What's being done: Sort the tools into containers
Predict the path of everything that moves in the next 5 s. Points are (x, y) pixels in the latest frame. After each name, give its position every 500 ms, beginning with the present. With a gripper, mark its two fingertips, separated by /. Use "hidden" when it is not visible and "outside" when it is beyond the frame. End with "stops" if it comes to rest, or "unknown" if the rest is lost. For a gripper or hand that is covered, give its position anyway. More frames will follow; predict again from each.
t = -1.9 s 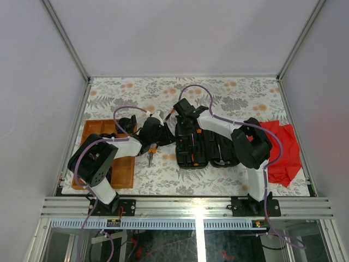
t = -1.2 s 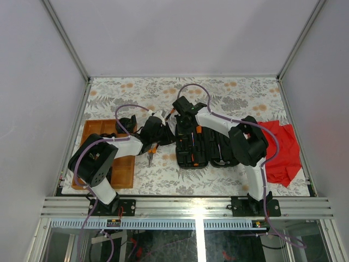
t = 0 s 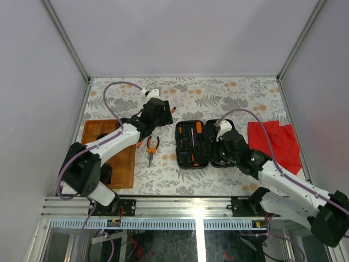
small orange and black screwdriver: (168, 116) (167, 118) (167, 118) (167, 118) (165, 122) (165, 127) (174, 138) (183, 148) (187, 152) stops
robot's left gripper: (159, 118)/(170, 116) (158, 112)/(170, 111) (161, 113)/(171, 114) (164, 113)/(169, 114) (164, 119)/(165, 119) (163, 125)/(164, 125) (176, 143)/(177, 143) (186, 148)/(187, 149) (189, 149)/(190, 149) stops
robot's right gripper: (203, 152)/(210, 150) (203, 159)/(210, 157) (202, 160)/(209, 157) (203, 161)/(210, 159) (203, 159)/(210, 157) (202, 150)/(210, 149) (194, 137)/(199, 138) (189, 138)/(192, 140) (189, 140)/(193, 141) (189, 142)/(192, 143) (190, 142)/(190, 143)

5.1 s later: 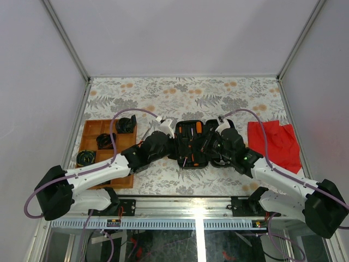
small orange and black screwdriver: (188, 153) (191, 152) (191, 147) (189, 141) (189, 139) stops
robot's left gripper: (189, 150)/(191, 150) (180, 149)/(187, 149) (168, 144)/(174, 143) (173, 145)/(178, 143) (175, 145)/(179, 144) (175, 143)/(179, 142) stops
robot's right gripper: (190, 142)/(190, 143) (194, 138)/(194, 139) (191, 136)/(191, 136) (188, 128)/(189, 128) (187, 128)/(188, 128) (187, 126)/(188, 126) (186, 124)/(189, 125) (188, 125)/(191, 125) (186, 132)/(189, 132) (185, 133)/(187, 133) (186, 135)/(187, 135)

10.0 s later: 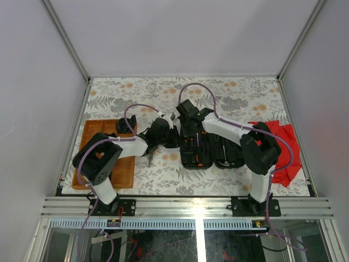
robot's left gripper: (182, 143)/(184, 143) (183, 143)/(184, 143) (183, 143)/(185, 143) (178, 149)/(180, 149) (180, 159)/(180, 159) (176, 158)/(180, 157) (175, 159)/(179, 159) (174, 159)/(179, 158) (172, 159)/(176, 158) (165, 153)/(169, 151) (144, 143)/(156, 139)
robot's right gripper: (186, 134)/(187, 134) (192, 128)/(192, 128) (191, 131)/(191, 131) (193, 133)/(194, 133) (189, 146)/(191, 145) (188, 145)/(190, 144) (189, 146)/(190, 146) (190, 146)/(190, 146) (191, 150)/(191, 150) (190, 147)/(190, 147) (189, 143)/(193, 142)

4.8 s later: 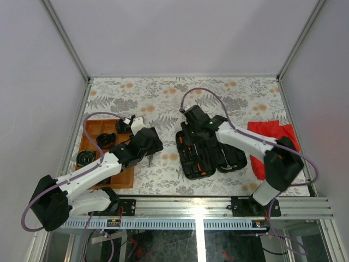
orange-handled pliers: (152, 150) (152, 150) (152, 150) (152, 150) (156, 154) (175, 163) (184, 165) (191, 166) (197, 167) (210, 160) (215, 158)
robot's left gripper: (150, 146)/(161, 143) (145, 140)/(157, 138) (140, 140)/(149, 138) (147, 142)/(150, 142) (150, 145)/(151, 144) (173, 153)/(174, 153) (182, 154)/(183, 154) (184, 156)/(186, 156) (180, 155)/(189, 152) (168, 150)/(177, 147) (175, 151)/(181, 150)
robot's right gripper: (186, 142)/(189, 141) (199, 158)/(202, 156) (199, 161)/(203, 160) (199, 161)/(203, 160) (207, 151)/(213, 151) (201, 153)/(208, 153) (193, 154)/(198, 153) (192, 157)/(195, 156) (200, 155)/(203, 155) (217, 147)/(220, 147) (222, 147)/(224, 148)

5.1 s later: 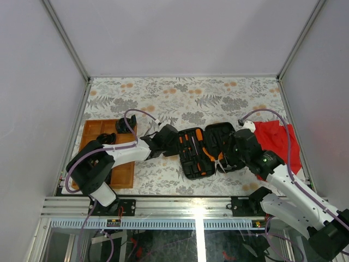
small orange and black screwdriver: (189, 146) (183, 145) (174, 143) (174, 143) hidden hidden (174, 143) stops
orange-handled pliers: (215, 159) (214, 160) (211, 161) (205, 158) (203, 158) (203, 158) (209, 153) (212, 152) (214, 152) (216, 152) (215, 155)
open black tool case: (211, 151) (205, 152) (193, 152) stops
robot's left gripper: (177, 152)/(182, 150) (173, 151)/(175, 150) (157, 147)/(165, 146) (166, 147)/(175, 146) (188, 146)/(197, 147) (186, 147)/(196, 148) (162, 142)/(172, 141) (151, 149)/(162, 147) (151, 151)/(161, 149) (152, 151)/(162, 150) (153, 153)/(164, 151)
robot's right gripper: (222, 148)/(225, 148) (221, 148)/(224, 149) (218, 149)/(221, 149) (213, 147)/(215, 148) (208, 149)/(210, 150) (207, 149)/(209, 149) (213, 144)/(215, 145) (222, 143)/(224, 144) (223, 143)/(225, 144) (222, 143)/(224, 144) (217, 145)/(221, 146)

